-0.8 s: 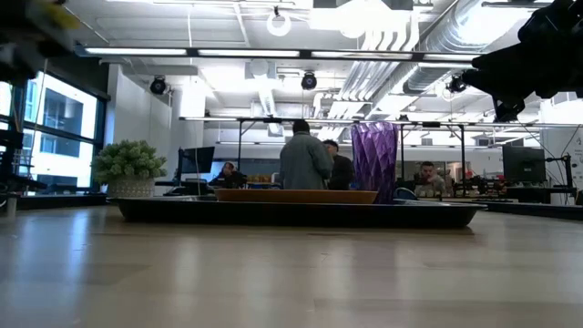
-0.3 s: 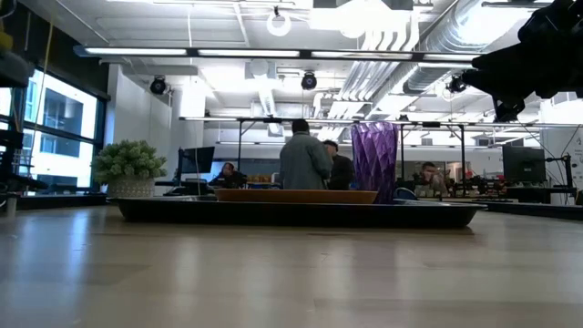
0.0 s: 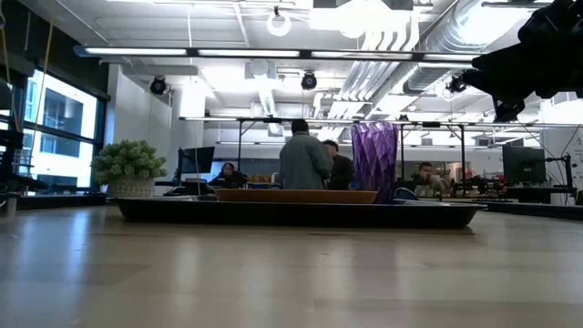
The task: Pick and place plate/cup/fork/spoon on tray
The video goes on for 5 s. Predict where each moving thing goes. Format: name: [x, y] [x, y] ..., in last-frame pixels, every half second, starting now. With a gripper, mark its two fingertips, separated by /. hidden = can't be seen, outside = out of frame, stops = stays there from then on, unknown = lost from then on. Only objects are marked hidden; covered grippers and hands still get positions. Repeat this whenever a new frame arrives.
wooden-handled fork: hidden hidden hidden [53, 138] [119, 144] [169, 167] [176, 189] [178, 196] stops
robot's left gripper: outside outside outside outside [133, 146]/[140, 143] [179, 176]/[185, 174] [177, 197]/[183, 196] [176, 206]/[182, 204] stops

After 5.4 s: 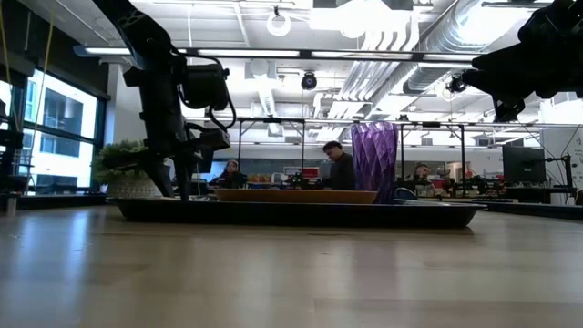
robot's left gripper: [176, 206]/[185, 204] [174, 206]/[188, 203] [195, 165]/[208, 159] [213, 49]/[214, 34] [145, 27]/[132, 9] [138, 39]/[122, 27] [143, 47]/[128, 37] [140, 63]/[121, 51] stops

